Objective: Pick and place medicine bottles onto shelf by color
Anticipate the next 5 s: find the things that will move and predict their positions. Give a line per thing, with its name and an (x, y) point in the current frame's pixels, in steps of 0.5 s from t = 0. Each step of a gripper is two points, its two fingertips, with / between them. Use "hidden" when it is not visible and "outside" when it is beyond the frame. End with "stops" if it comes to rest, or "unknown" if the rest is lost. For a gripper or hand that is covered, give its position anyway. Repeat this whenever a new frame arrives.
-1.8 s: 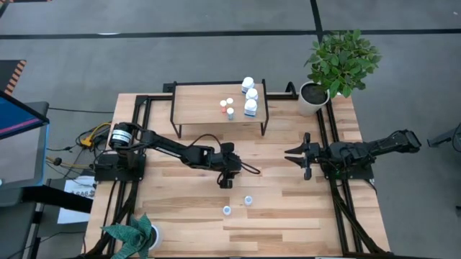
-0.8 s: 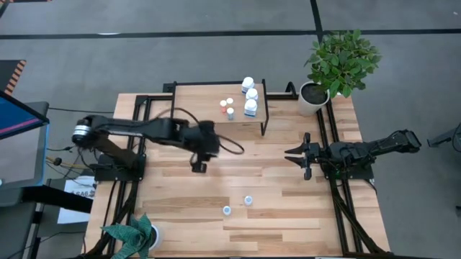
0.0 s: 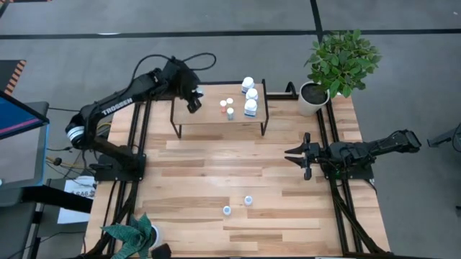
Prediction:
robot's left gripper: (199, 89)/(202, 94) (201, 91)/(204, 95) (200, 90)/(203, 97) (203, 86)/(207, 94) (222, 119)/(222, 128) (228, 154)/(225, 165) (229, 186)/(224, 201) (228, 198)/(222, 212) (231, 206)/(225, 219) (234, 207)/(228, 219) (234, 205)/(231, 210)

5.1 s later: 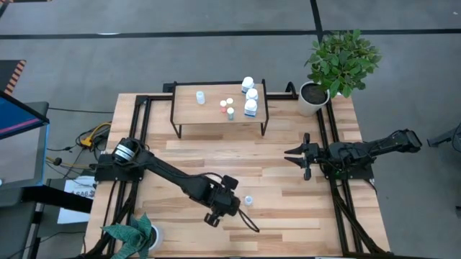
robot's left gripper: (232, 201)/(230, 207) (224, 178)/(222, 184) (207, 123)/(207, 129) (194, 98)/(196, 103) (194, 100)/(196, 105) (191, 98)/(194, 103) (192, 99)/(195, 104) (193, 98)/(196, 103) (193, 98)/(196, 104) (201, 98)/(205, 106) (225, 145)/(223, 155)

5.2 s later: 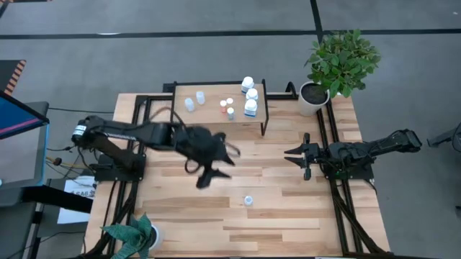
pale blue medicine bottle: (248, 201) (248, 201) (248, 201) (248, 201) (248, 201) (244, 198) (233, 178) (217, 140) (201, 101) (200, 106) (198, 107)
robot's left gripper: (233, 164)/(230, 175) (248, 192)/(243, 206) (254, 193)/(250, 208) (254, 194)/(250, 209) (252, 198)/(250, 206) (249, 199)/(247, 204) (234, 175)/(233, 181) (212, 122)/(213, 128) (202, 102)/(204, 107) stops

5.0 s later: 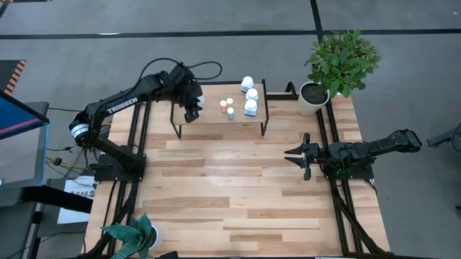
robot's left gripper: (200, 103)/(202, 108) (200, 100)/(202, 107) (193, 97)/(196, 104) (167, 116)/(168, 125) (142, 124)/(144, 133) (156, 124)/(158, 134) (167, 123)/(168, 131) (177, 131)/(179, 139) stops

